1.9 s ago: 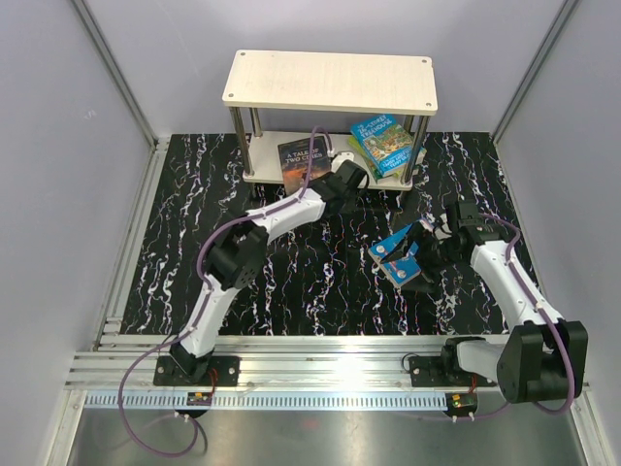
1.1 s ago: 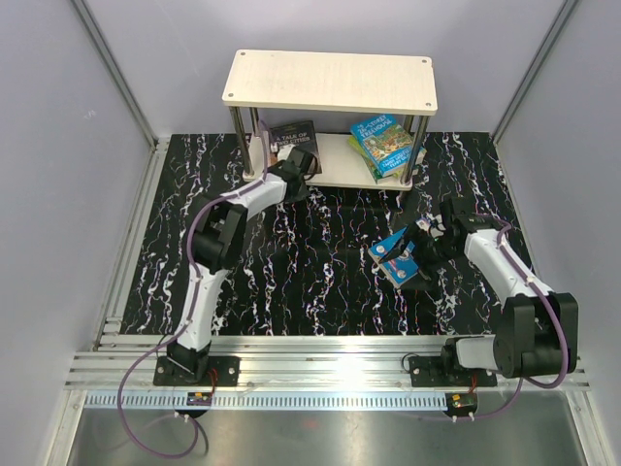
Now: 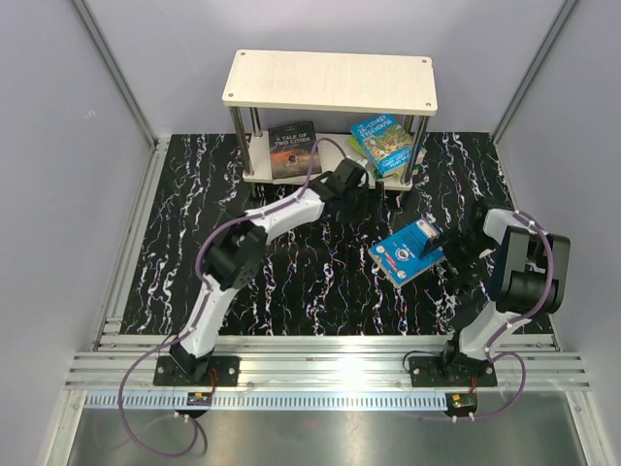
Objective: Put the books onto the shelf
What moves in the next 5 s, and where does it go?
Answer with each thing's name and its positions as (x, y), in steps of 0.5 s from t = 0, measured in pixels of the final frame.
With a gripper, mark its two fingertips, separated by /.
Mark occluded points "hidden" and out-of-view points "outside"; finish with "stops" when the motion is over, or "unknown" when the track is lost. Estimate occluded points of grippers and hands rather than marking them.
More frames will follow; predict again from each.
blue paperback book: (407, 252) (407, 252) (410, 251) (410, 249) (397, 243) (391, 240) (391, 238) (360, 219) (316, 195) (294, 174) (294, 142)
robot's left gripper: (359, 221)/(386, 220) (387, 240)/(413, 240) (386, 253)/(410, 254) (353, 270)/(373, 261) (355, 249)/(370, 234) (373, 239)/(376, 236) (372, 239)/(376, 236) (371, 235)/(374, 233) (304, 207)/(308, 205) (279, 178)/(281, 174) (280, 148)/(281, 144)
robot's right gripper: (422, 259)/(439, 286) (415, 254)/(425, 281) (421, 267)/(421, 267) (421, 259)/(421, 261) (403, 255)/(404, 256) (400, 251)/(400, 254) (399, 251)/(400, 253) (396, 241)/(400, 257) (392, 226)/(402, 254) (386, 232)/(398, 259) (385, 238)/(399, 264)

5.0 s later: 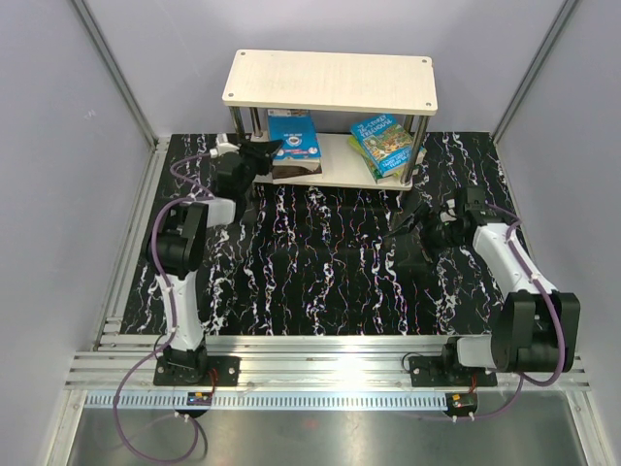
blue paperback book: (294, 139) (293, 149) (289, 153) stops
robot's left gripper: (281, 147)/(282, 141) (281, 165)/(284, 146) (257, 174)/(269, 154) (277, 187)/(278, 187) (280, 202)/(280, 202) (285, 187)/(285, 187) (286, 183)/(286, 183) (277, 194)/(277, 194) (215, 195)/(247, 180) (153, 236)/(187, 218) (165, 240)/(201, 227)
robot's right gripper: (385, 238)/(399, 264) (385, 240)/(400, 266) (386, 244)/(400, 269) (386, 248)/(400, 273) (387, 254)/(401, 279) (386, 254)/(402, 279) (386, 255)/(402, 279) (392, 240)/(410, 264) (414, 205)/(435, 223) (434, 263)/(455, 268) (441, 280)/(462, 287)

